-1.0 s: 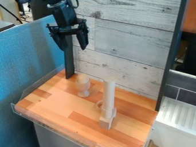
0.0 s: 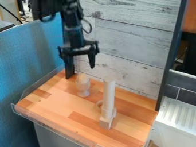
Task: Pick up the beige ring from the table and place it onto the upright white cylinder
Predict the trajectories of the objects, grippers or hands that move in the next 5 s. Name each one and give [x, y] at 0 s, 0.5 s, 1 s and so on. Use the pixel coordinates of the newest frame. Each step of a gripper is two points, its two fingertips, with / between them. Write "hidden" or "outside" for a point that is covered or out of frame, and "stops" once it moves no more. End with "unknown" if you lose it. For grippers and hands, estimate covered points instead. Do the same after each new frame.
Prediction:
beige ring: [102, 105] [102, 105] [102, 105] [102, 105] [102, 105] [102, 105] [103, 106] [103, 106] [102, 105] [104, 77] [101, 62]
black robot gripper: [70, 71]/[92, 68] [72, 86]/[92, 83] [74, 93]/[93, 90] [82, 98]/[100, 94] [86, 102]/[104, 96] [90, 105]/[106, 99] [94, 107]/[109, 101] [94, 108]/[110, 102] [94, 109]/[109, 103] [96, 79]/[112, 75] [93, 63]/[110, 61]

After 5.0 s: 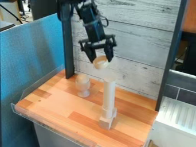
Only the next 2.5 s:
beige ring: [101, 62] [101, 57] [104, 66] [105, 69] [107, 72] [108, 75]
black robot gripper: [93, 63]/[110, 61] [93, 57]/[110, 56] [96, 65]/[113, 66] [98, 68]/[115, 69] [99, 71]/[116, 73] [101, 74]/[118, 76]

